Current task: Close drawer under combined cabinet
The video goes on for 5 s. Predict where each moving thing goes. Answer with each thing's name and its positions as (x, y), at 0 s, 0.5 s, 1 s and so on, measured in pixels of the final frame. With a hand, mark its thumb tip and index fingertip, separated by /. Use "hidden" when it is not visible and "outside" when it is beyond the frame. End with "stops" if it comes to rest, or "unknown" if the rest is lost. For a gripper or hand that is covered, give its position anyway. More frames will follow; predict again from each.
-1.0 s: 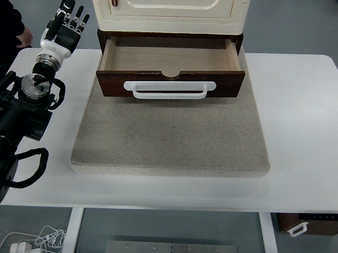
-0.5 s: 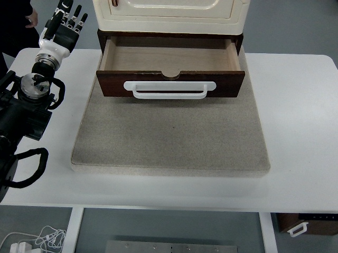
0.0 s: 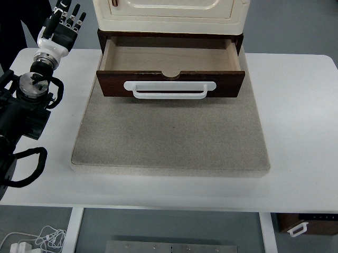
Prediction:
black and white robot hand: (66, 1)/(63, 0) (59, 0)/(55, 0) outside outside outside outside (250, 114)/(304, 48) (213, 148)/(256, 102) (181, 173)/(215, 143) (172, 156)/(201, 127) (169, 140)/(195, 111)

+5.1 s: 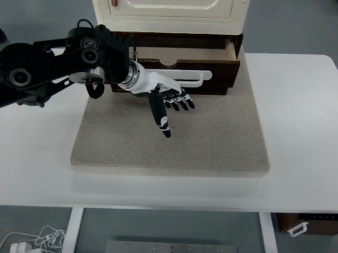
dark wooden drawer with white handle: (170, 65) (170, 61) (170, 59) stops
black and white robot hand: (168, 137)/(194, 108) (164, 120)/(186, 92) (161, 110)/(180, 82) (160, 103)/(176, 74) (168, 115)/(190, 86) (205, 65)/(240, 18) outside outside outside outside (82, 0)/(76, 0)

